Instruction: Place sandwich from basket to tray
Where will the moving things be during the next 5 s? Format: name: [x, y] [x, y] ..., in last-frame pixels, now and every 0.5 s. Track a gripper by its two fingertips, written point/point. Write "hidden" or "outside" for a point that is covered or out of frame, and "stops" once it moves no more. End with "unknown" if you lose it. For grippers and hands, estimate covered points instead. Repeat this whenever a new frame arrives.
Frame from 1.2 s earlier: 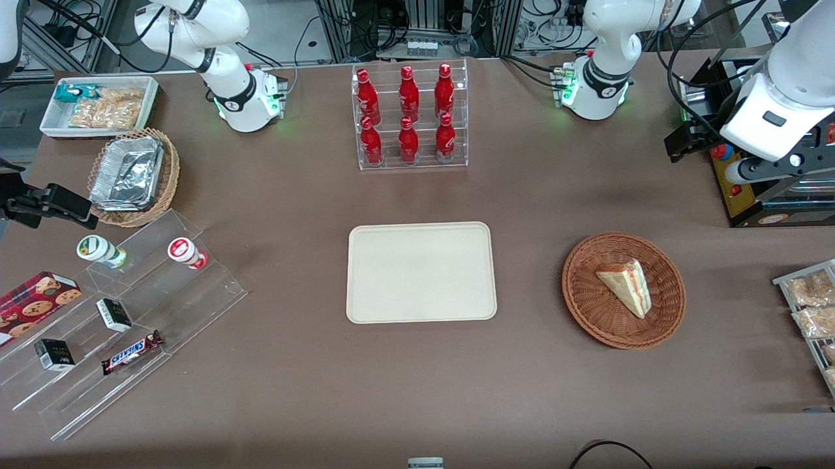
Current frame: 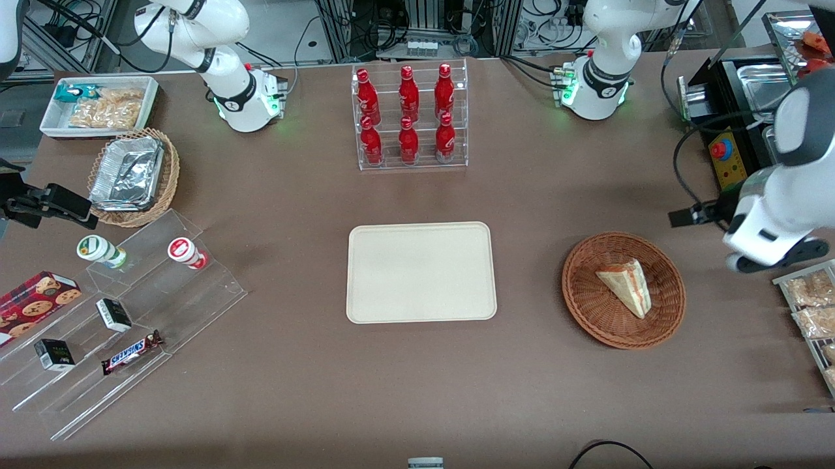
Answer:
wrapped triangular sandwich: [626, 287] [626, 287] [626, 287] [626, 287] [625, 286] [606, 281] hidden hidden hidden hidden hidden
gripper: [675, 218]/[723, 206] [633, 255]/[672, 239] [614, 282]/[645, 264] [623, 290]/[651, 270] [616, 286]/[634, 274] [617, 281]/[625, 276] [529, 245]/[536, 244] [472, 244]/[479, 244] [441, 251]/[447, 250] [432, 262]/[440, 261] [423, 268]/[443, 265]

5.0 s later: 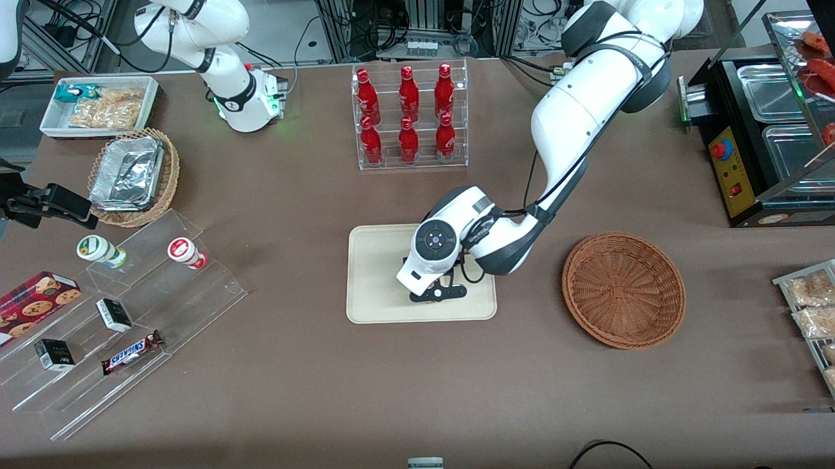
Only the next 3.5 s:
gripper: [423, 268]/[444, 265] [433, 280]/[469, 271] [462, 261]/[502, 248] [545, 258]/[592, 244] [624, 204]/[680, 199] [649, 165]/[705, 155] [658, 169]/[713, 160] [669, 161]/[725, 154]

